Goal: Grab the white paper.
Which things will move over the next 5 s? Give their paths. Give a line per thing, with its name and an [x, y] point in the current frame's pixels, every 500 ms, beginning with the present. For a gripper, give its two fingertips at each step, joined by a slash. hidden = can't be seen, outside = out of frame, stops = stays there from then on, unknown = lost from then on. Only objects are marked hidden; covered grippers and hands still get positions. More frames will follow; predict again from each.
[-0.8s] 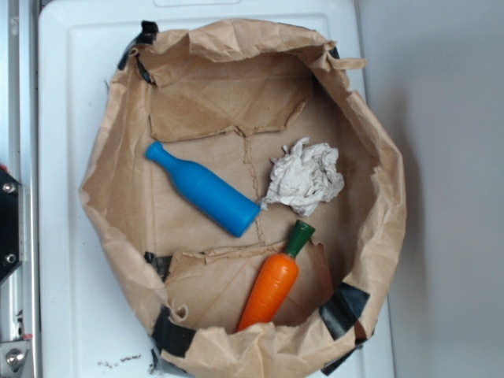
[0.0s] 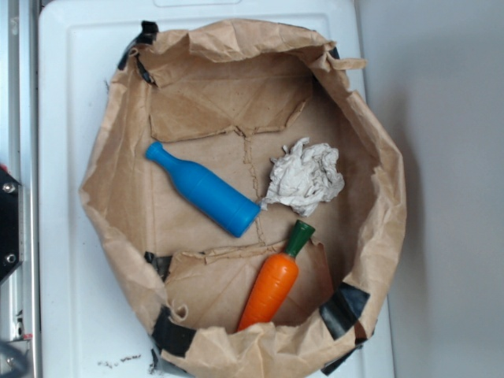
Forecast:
black robot gripper: outside outside [49, 303]/[39, 185] [105, 284]/[95, 166] [162, 265]/[158, 151] [220, 246]/[222, 135] [264, 234]/[267, 126] [285, 232]/[283, 126] [301, 231]/[295, 129] [314, 231]/[306, 133] [328, 230]/[317, 137]

